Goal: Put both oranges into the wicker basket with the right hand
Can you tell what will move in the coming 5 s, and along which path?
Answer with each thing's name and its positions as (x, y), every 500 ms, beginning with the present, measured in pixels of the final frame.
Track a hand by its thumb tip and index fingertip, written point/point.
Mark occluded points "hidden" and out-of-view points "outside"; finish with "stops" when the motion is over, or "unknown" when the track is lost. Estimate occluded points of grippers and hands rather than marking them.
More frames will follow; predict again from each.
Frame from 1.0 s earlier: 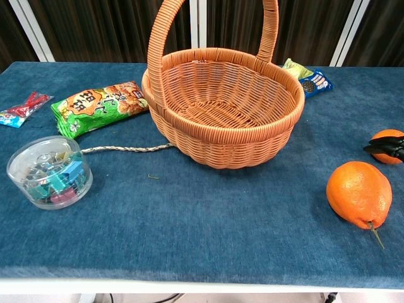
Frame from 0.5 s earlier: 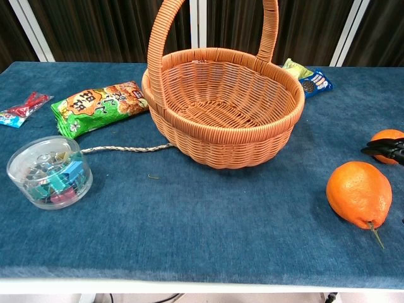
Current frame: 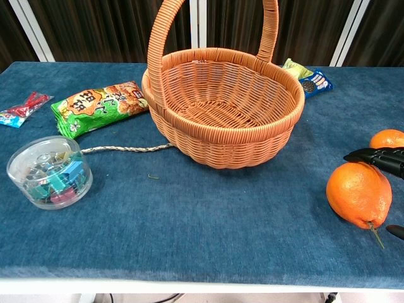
large orange with stem: (359, 194) (358, 195) (360, 195) (372, 170) (368, 98) (313, 47) (249, 71) (220, 101) (214, 109) stops
right robot hand: (386, 228)/(343, 158) (380, 226)/(337, 157) (380, 222)/(337, 164) (391, 197)/(351, 141) (385, 129)/(354, 67) (324, 75)/(303, 19) (259, 90)/(241, 40) (236, 109)/(217, 55) (294, 81)/(309, 23) outside (403, 148)/(394, 104)

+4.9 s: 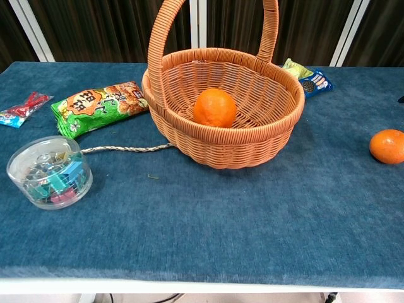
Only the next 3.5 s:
small orange: (389, 146) (387, 145) (384, 142) (372, 91) (298, 77) (244, 97) (251, 124) (251, 128)
right robot hand: (403, 145)/(398, 101) (399, 157)/(378, 117) (393, 157)/(374, 124) (378, 110)/(366, 70) (305, 97)/(292, 57) (254, 114)/(237, 78) (282, 102)/(254, 27) outside

